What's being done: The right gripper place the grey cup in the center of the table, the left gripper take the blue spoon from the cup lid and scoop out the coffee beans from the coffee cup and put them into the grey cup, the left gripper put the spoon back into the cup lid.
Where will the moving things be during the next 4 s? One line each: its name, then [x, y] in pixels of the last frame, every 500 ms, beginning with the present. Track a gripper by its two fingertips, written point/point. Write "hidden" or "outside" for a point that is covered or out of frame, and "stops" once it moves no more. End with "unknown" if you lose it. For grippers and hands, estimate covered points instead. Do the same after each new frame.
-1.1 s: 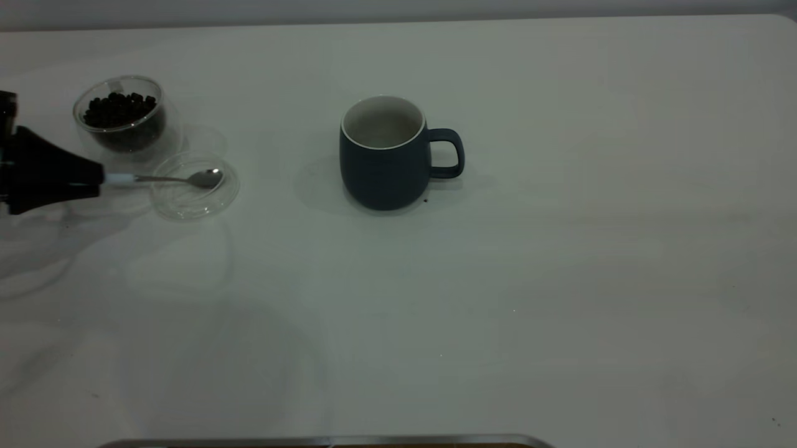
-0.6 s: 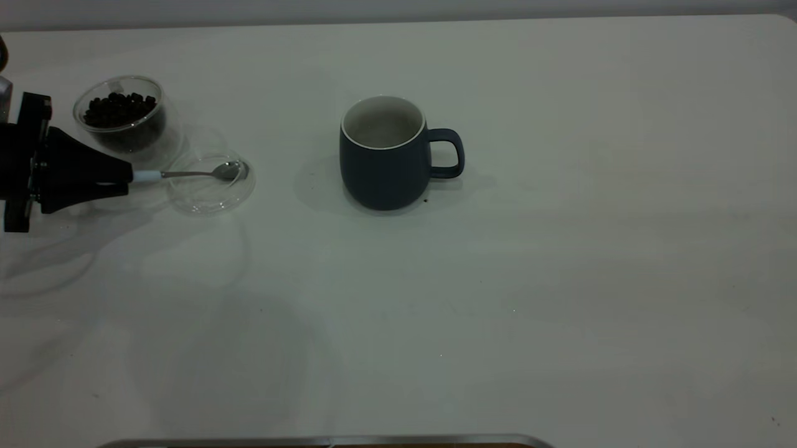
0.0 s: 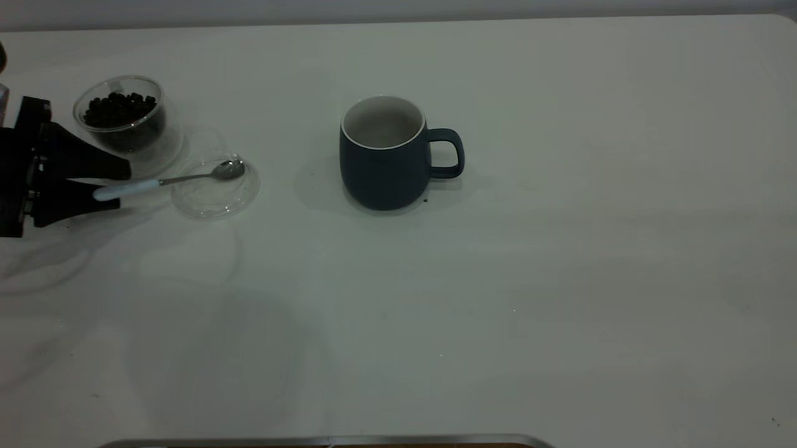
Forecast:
robot's left gripper: [116, 197]/[126, 168] [61, 186]/[64, 149] [5, 81]/outside outside outside outside outside outside outside

